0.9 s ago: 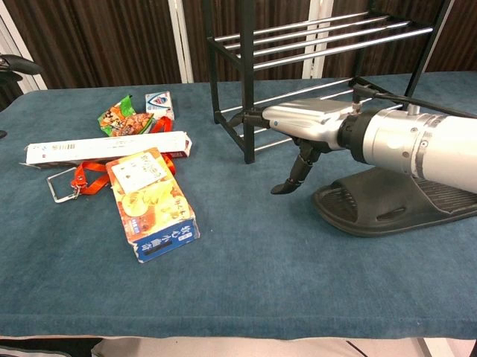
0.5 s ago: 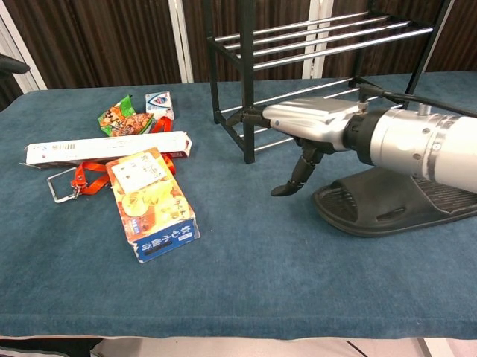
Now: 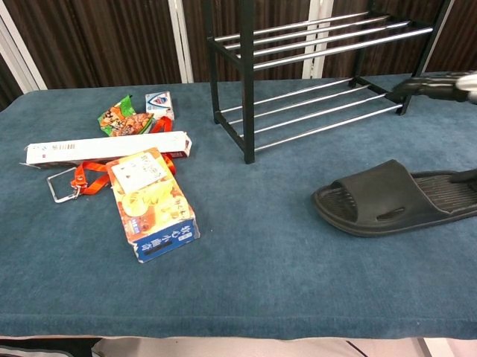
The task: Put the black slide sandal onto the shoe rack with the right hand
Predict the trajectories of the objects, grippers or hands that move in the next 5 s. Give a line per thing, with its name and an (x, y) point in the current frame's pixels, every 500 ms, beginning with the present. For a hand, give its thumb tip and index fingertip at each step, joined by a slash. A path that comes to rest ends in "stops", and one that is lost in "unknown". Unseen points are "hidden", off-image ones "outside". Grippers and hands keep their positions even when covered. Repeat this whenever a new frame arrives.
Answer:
black slide sandal: (397, 199) (397, 199) (398, 200) (398, 192) (411, 134) (411, 107) (365, 92) (327, 80) (303, 80) (291, 84) (281, 103)
black metal shoe rack: (315, 67) (315, 67) (315, 67) (315, 67) (315, 67) (315, 67) (315, 67) (315, 67) (308, 66) (300, 66) (300, 66)
right robot hand: (450, 178)/(387, 96) (451, 144)/(471, 79) (455, 185)/(445, 135) (457, 209)/(426, 170) (467, 166)/(453, 133) (442, 140)/(448, 114) (377, 122)/(393, 103) (334, 107)/(351, 87) (311, 108)/(329, 89) (301, 109)/(322, 91) (298, 110)/(321, 92)

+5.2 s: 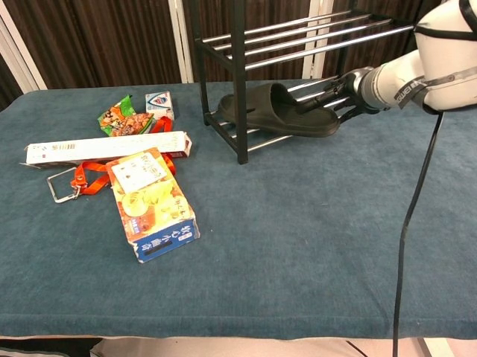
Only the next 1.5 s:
black slide sandal: (277, 112) (266, 113) (252, 115) (251, 116)
right robot hand: (297, 110)/(321, 93) (284, 117)/(305, 91) (262, 124)/(283, 94) (281, 123)/(294, 91)

